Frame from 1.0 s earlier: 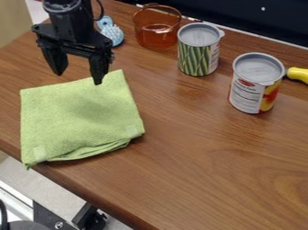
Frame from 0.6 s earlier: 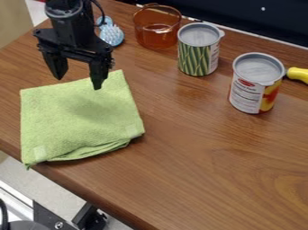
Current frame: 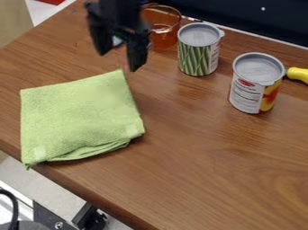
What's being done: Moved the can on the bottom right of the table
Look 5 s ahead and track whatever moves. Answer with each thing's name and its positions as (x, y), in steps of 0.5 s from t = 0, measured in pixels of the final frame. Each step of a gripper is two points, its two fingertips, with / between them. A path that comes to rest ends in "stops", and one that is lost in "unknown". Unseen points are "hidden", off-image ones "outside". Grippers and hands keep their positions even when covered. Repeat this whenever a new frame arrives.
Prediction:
peach can with grey lid: (256, 83) (256, 83) (256, 83) (256, 83) (256, 83) (249, 88) (242, 93) (231, 102) (212, 116) (190, 132) (174, 143)
black robot gripper: (102, 55)/(133, 72) (147, 40)/(178, 52) (203, 37)/(238, 49) (236, 36)/(273, 47) (259, 46)/(296, 57) (250, 61)/(286, 73) (241, 77)/(276, 89) (227, 89)/(262, 102) (206, 103)/(242, 117) (186, 119)/(221, 135) (171, 129)/(206, 146)

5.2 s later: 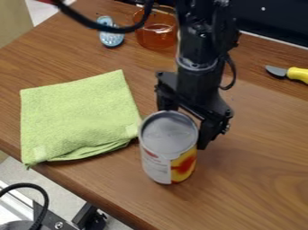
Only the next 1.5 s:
peach can with grey lid: (168, 147) (159, 157) (158, 158) (157, 159)
black robot gripper: (166, 132)/(201, 149) (159, 137)/(195, 157) (165, 118)/(203, 136) (170, 99)/(211, 115)

